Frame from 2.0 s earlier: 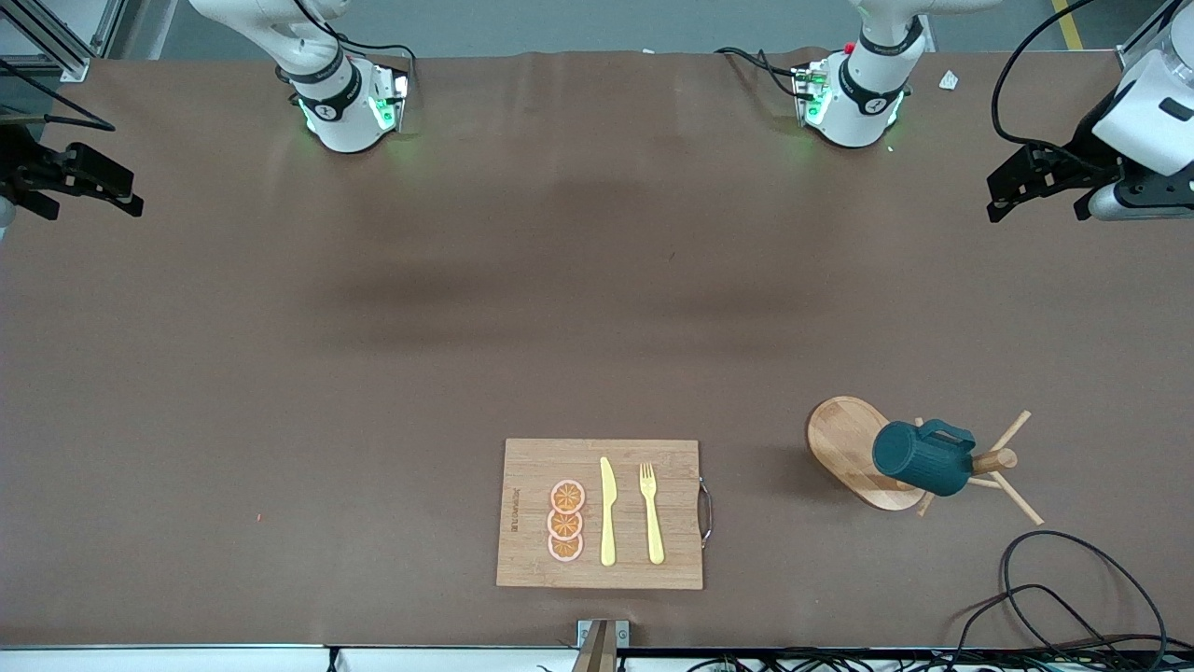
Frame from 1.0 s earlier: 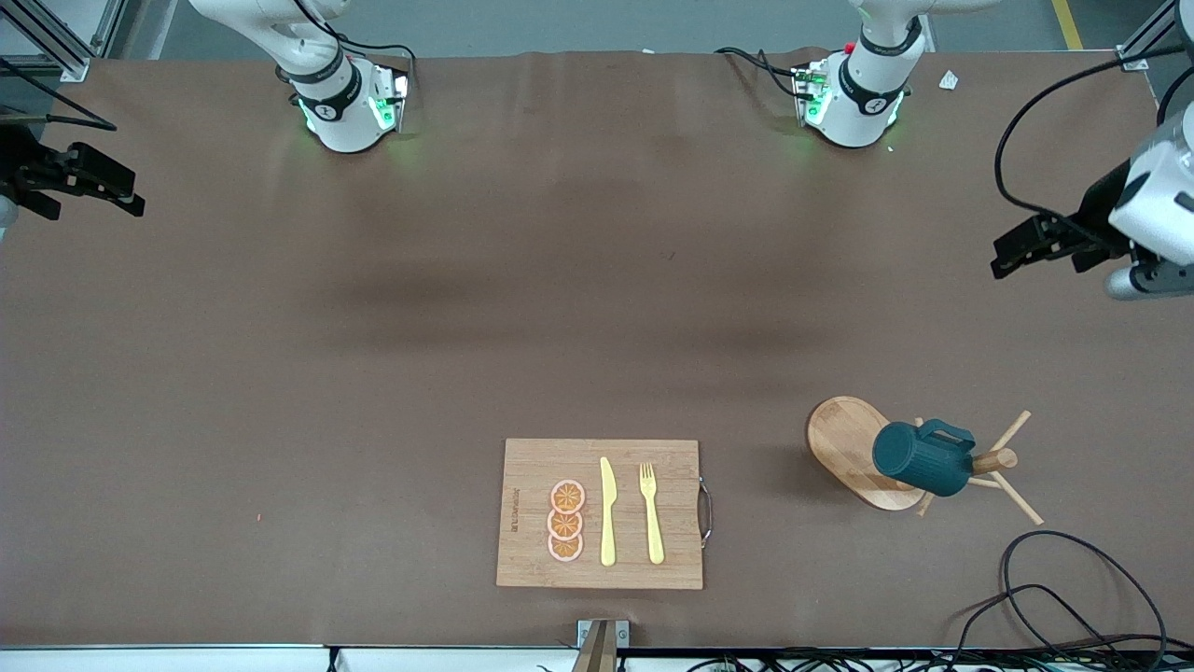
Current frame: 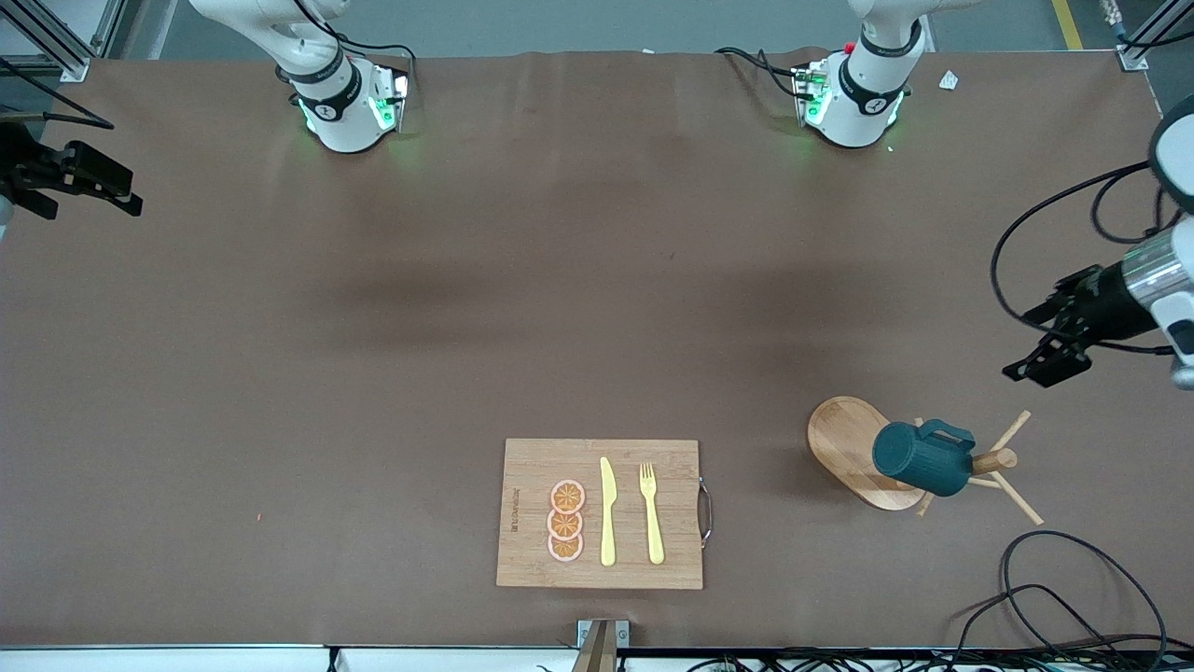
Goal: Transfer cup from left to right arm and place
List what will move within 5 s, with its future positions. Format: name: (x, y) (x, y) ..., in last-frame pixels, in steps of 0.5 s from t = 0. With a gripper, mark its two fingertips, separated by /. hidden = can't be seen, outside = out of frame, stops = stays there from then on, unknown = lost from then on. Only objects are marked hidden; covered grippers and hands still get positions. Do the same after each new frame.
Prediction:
dark teal cup: (922, 455) (922, 455) (922, 455) (922, 455) (922, 454) (922, 453) (920, 450) (919, 450) (903, 450) (836, 438) (713, 404)
robot's left gripper: (1009, 375)/(1026, 324) (983, 420)/(972, 360) (978, 441)/(959, 381) (951, 459)/(933, 401) (941, 468)/(924, 411) (936, 472)/(919, 414) (933, 475)/(916, 419) (931, 475)/(916, 426) (919, 479)/(904, 429) (860, 473)/(848, 423) (716, 429)/(723, 384)

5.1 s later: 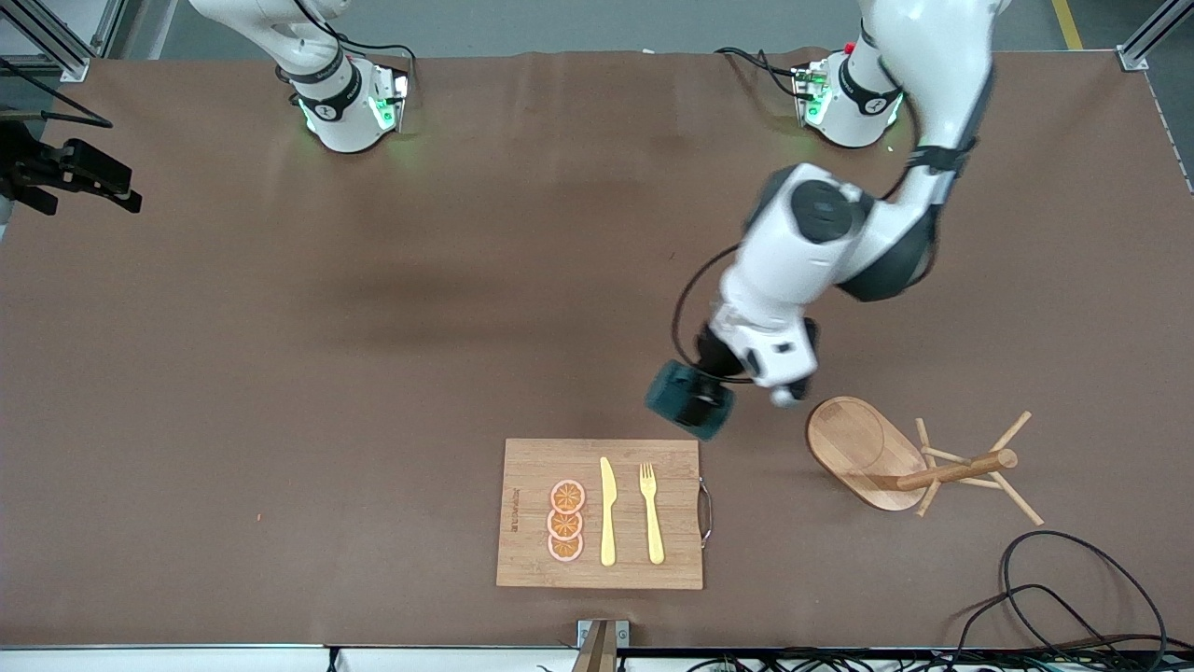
dark teal cup: (688, 398) (580, 380) (526, 329) (509, 319) (502, 310) (495, 300) stops
robot's left gripper: (682, 420)/(695, 378) (549, 380)/(584, 357) (500, 325)/(543, 318) (490, 318)/(532, 320) (473, 301)/(514, 309) (474, 288)/(514, 296) (466, 261)/(512, 269) (457, 220)/(505, 222) (499, 197)/(550, 185) (609, 275)/(664, 245) (772, 358)/(829, 321)
robot's right gripper: (58, 207)/(136, 205) (49, 205)/(128, 203) (84, 248)/(157, 246) (95, 286)/(164, 284) (112, 278)/(179, 289) (154, 271)/(218, 290) (247, 283)/(307, 300) (300, 304)/(355, 319) (335, 313)/(388, 318) (387, 304)/(438, 304) (424, 290)/(472, 294)

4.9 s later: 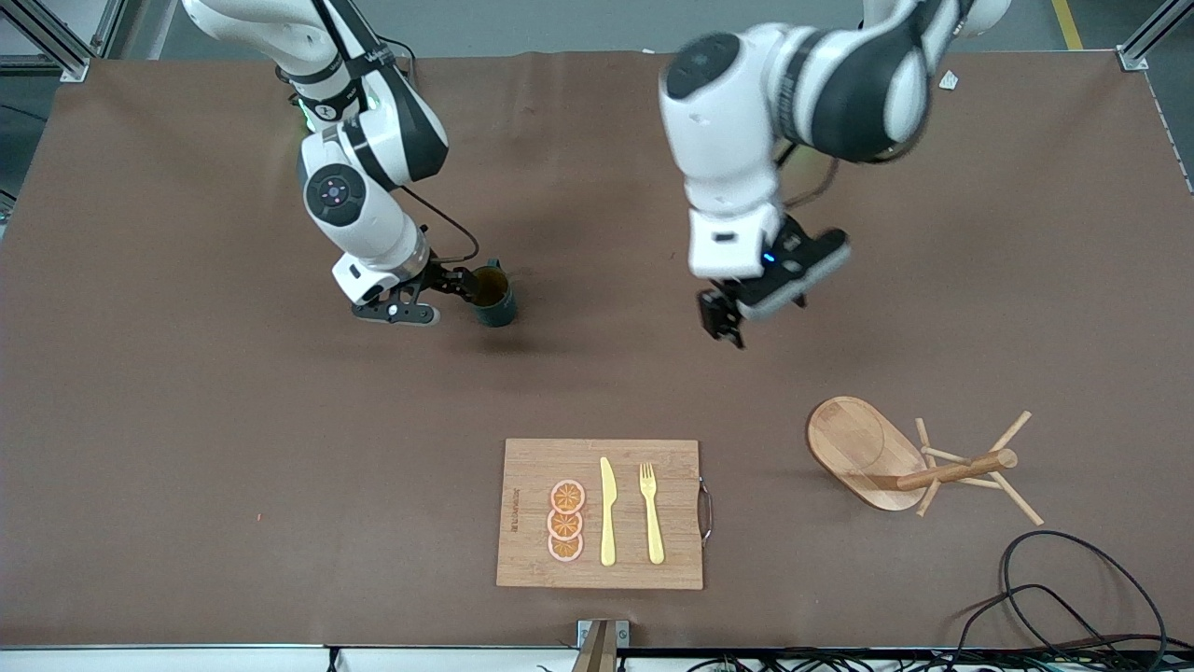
dark teal cup: (491, 295) (491, 295) (491, 295) (490, 295) (458, 303) (396, 313) (321, 321) (279, 328) stops
robot's left gripper: (743, 345)/(799, 308) (851, 379)/(920, 352) (887, 339)/(963, 323) (1002, 286)/(1083, 279) (1024, 255)/(1106, 247) (1030, 240)/(1112, 231) (1002, 228)/(1082, 222) stops
robot's right gripper: (418, 292)/(467, 296) (434, 279)/(480, 286) (457, 283)/(487, 288) (470, 288)/(472, 289) (443, 305)/(445, 304) (375, 327)/(377, 325) (290, 338)/(292, 336) (259, 345)/(261, 343) (265, 351)/(266, 349) (250, 361)/(265, 334) (215, 360)/(247, 312)

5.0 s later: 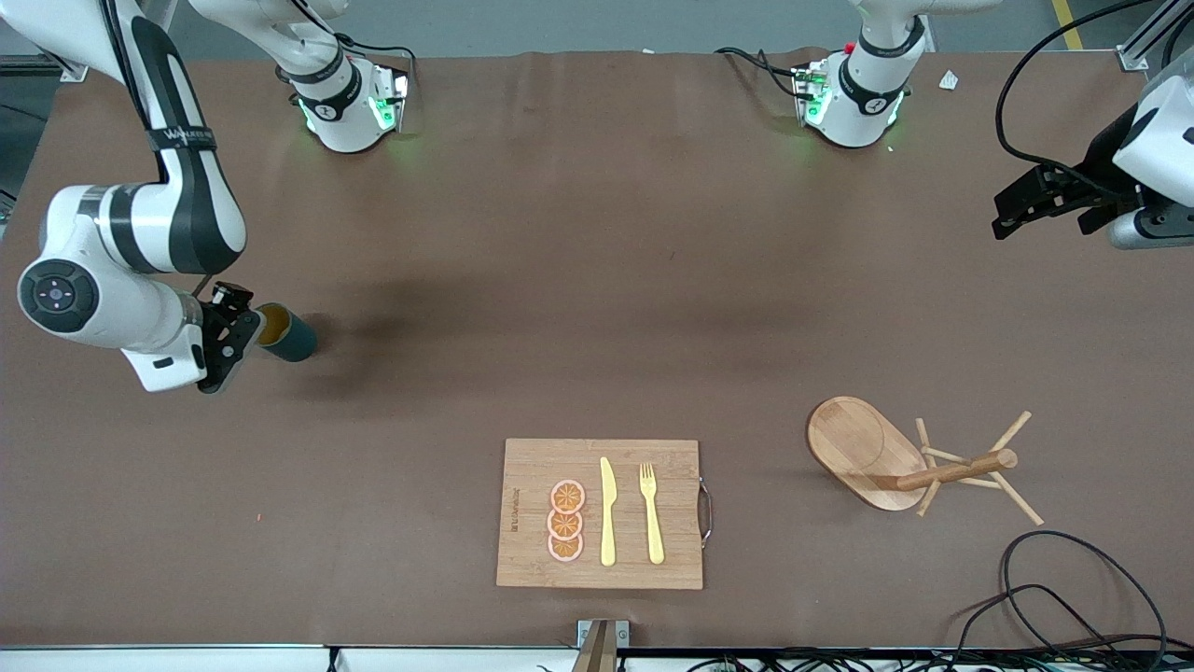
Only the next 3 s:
robot's left gripper: (998, 233)/(1077, 228) (989, 232)/(1067, 228) (974, 230)/(1052, 228) (975, 225)/(1053, 223) (976, 218)/(1055, 215) stops
robot's right gripper: (216, 361)/(247, 313) (203, 343)/(258, 312) (142, 310)/(212, 298) (104, 288)/(180, 285) (97, 282)/(167, 282) (72, 258)/(145, 257) (75, 217)/(151, 215)

